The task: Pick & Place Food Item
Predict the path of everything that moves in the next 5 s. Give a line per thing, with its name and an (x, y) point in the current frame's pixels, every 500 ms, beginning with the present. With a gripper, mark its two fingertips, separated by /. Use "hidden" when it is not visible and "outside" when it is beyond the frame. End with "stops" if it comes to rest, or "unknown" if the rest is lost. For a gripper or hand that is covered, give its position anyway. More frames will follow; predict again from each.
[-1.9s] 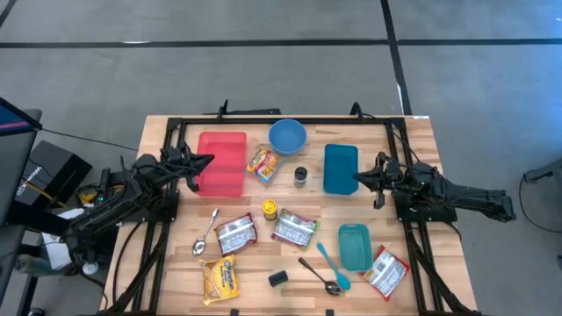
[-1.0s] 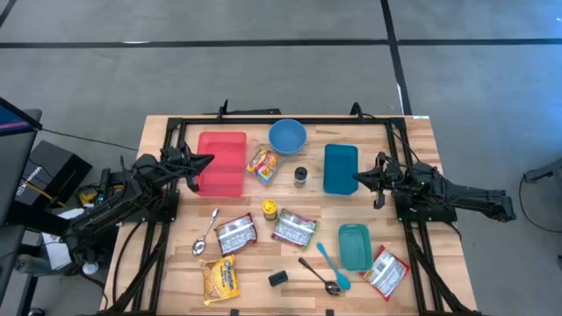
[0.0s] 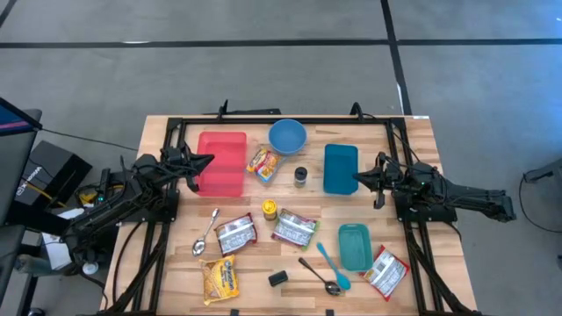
robot's left gripper: (214, 156)/(214, 156) (214, 156)/(214, 156) (214, 156)/(214, 156) (214, 156)/(214, 156) (198, 146)/(198, 146) (181, 144)/(181, 144) (193, 142)/(193, 142) (198, 141)/(198, 141) stops
robot's right gripper: (352, 175)/(352, 175) (352, 175)/(352, 175) (352, 175)/(352, 175) (353, 173)/(353, 173) (377, 158)/(377, 158) (383, 141)/(383, 141) (384, 131)/(384, 131) (359, 136)/(359, 136) (332, 153)/(332, 153) (322, 166)/(322, 166) (314, 175)/(314, 175)

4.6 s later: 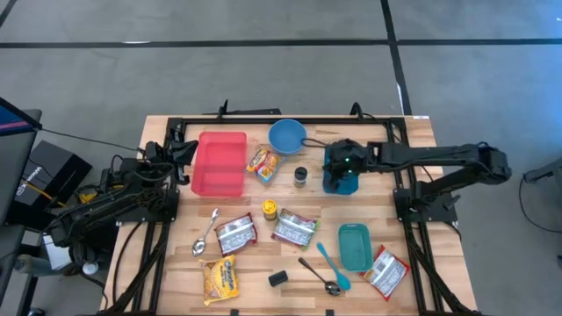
robot's right gripper: (321, 169)/(321, 169) (312, 176)/(312, 176) (306, 177)/(309, 170) (303, 180)/(308, 164) (298, 182)/(303, 167) (295, 182)/(300, 167) stops

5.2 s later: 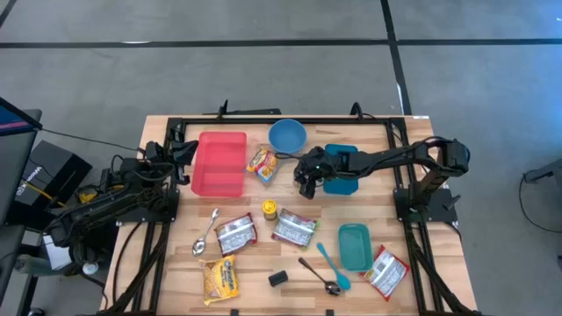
black-capped spice shaker: (299, 175) (299, 170) (303, 164) (319, 157) (331, 155) (340, 157) (346, 157) stops
robot's right gripper: (294, 179)/(298, 169) (292, 176)/(295, 166) (298, 169)/(301, 159) (313, 156)/(318, 145) (325, 151)/(332, 141) (333, 153)/(340, 145) (338, 154)/(345, 147) (339, 154)/(347, 148) stops

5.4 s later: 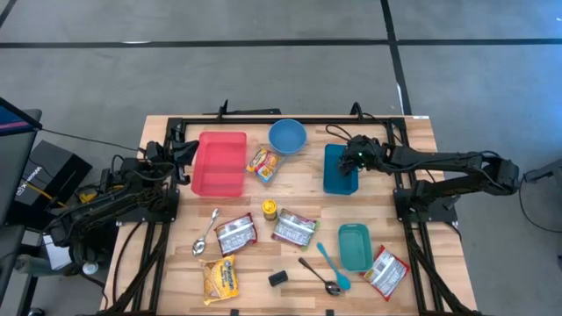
robot's right gripper: (339, 157)/(349, 150) (339, 156)/(350, 149) (338, 154)/(349, 147) (333, 145)/(344, 137) (325, 148)/(335, 140) (316, 155)/(323, 144) (306, 161)/(312, 148) (302, 165)/(308, 151) (327, 177)/(334, 165) (359, 208)/(368, 200) (380, 233)/(392, 226)

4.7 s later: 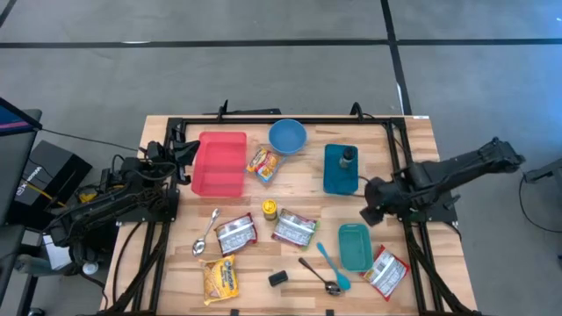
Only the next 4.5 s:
red noodle packet: (385, 272) (385, 272) (385, 272) (385, 272) (385, 272) (383, 271) (382, 269) (385, 268) (387, 262) (390, 256)
robot's right gripper: (369, 221)/(380, 214) (383, 244)/(396, 237) (381, 269)/(393, 261) (386, 279)/(399, 271) (384, 276)/(393, 271) (384, 272)/(386, 271) (387, 271)/(387, 271) (391, 270)/(391, 270) (396, 264)/(396, 264) (401, 257)/(401, 257)

